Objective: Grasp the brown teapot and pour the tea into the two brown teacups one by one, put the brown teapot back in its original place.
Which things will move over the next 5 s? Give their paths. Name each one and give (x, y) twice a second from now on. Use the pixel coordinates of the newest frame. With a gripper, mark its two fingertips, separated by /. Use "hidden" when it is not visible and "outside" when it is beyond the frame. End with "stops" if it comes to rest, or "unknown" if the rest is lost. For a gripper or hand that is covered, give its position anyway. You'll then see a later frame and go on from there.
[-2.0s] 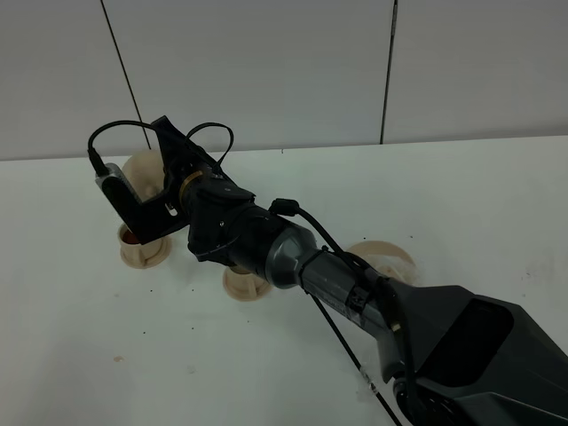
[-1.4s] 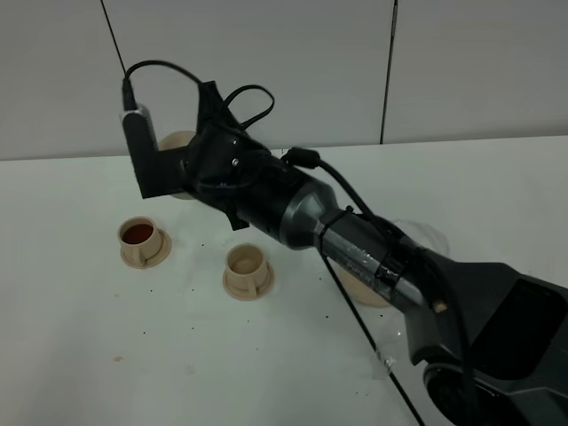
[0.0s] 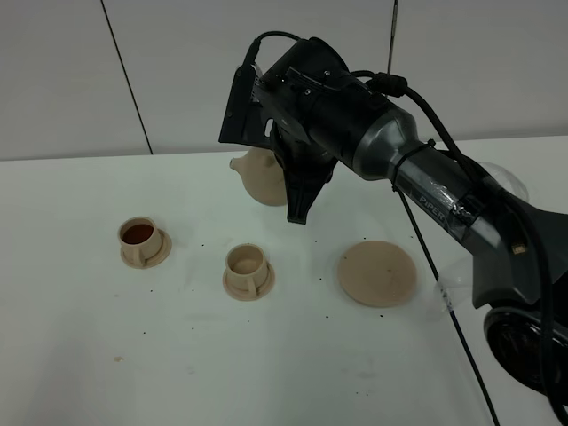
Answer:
brown teapot: (269, 175) (316, 220) (334, 232) (322, 226) (305, 225) (288, 224) (278, 216) (276, 218) (276, 217) (277, 219) (277, 222)
black robot gripper: (304, 192)/(308, 183) (351, 236)/(355, 227) (369, 247)/(374, 238) (358, 238)/(362, 229) (340, 233)/(343, 224) (324, 226)/(325, 217) (313, 211)/(313, 202) (310, 208)/(309, 199) stops

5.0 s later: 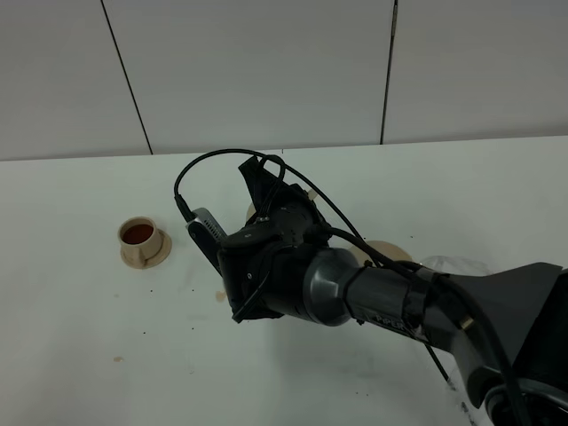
brown teapot: (277, 223) (274, 223) (271, 221) (271, 220) (270, 221) (269, 221) (268, 220) (267, 219) stops
black robot gripper: (306, 207)/(305, 198) (303, 205)/(302, 197) (300, 202)/(299, 193) (299, 201)/(298, 192) (296, 201)/(295, 192) (293, 200)/(292, 192) (291, 200)/(289, 191) (290, 198)/(288, 189) (290, 194)/(288, 186) (289, 193)/(286, 185) (286, 192)/(283, 184)

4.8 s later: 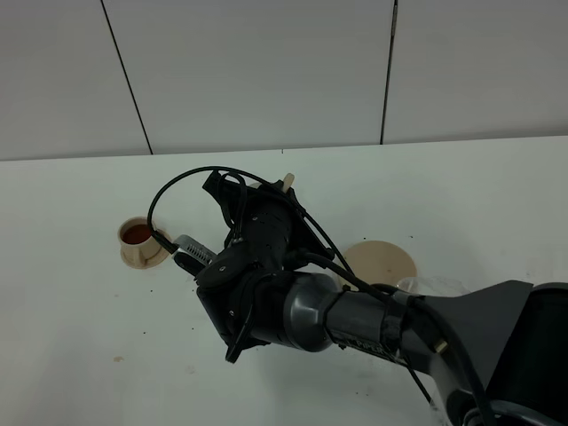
brown teapot: (265, 216) (265, 216) (264, 215) (263, 215) (262, 214) (262, 214) (261, 214) (262, 213) (262, 211) (259, 205) (256, 200)

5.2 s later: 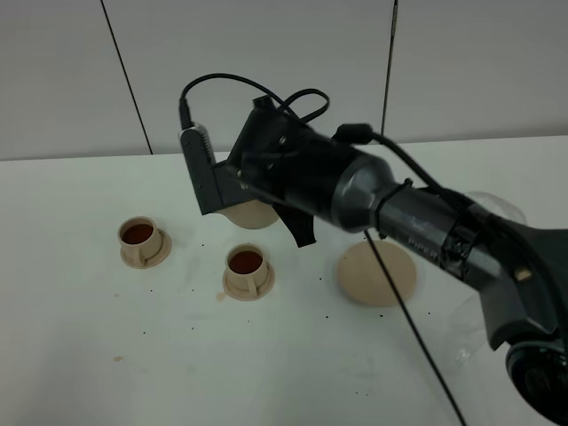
brown teapot: (255, 197) (264, 245) (245, 261) (262, 256) (330, 243) (375, 249) (379, 251) (376, 255) (372, 258) stops
black robot gripper: (292, 202)/(294, 193) (302, 260)/(306, 252) (284, 278)/(288, 269) (300, 273)/(305, 264) (363, 260)/(370, 253) (407, 268)/(415, 260) (411, 271)/(419, 264) (407, 276)/(415, 269) (401, 281)/(409, 274) (401, 283)/(410, 276) (406, 289)/(423, 277)

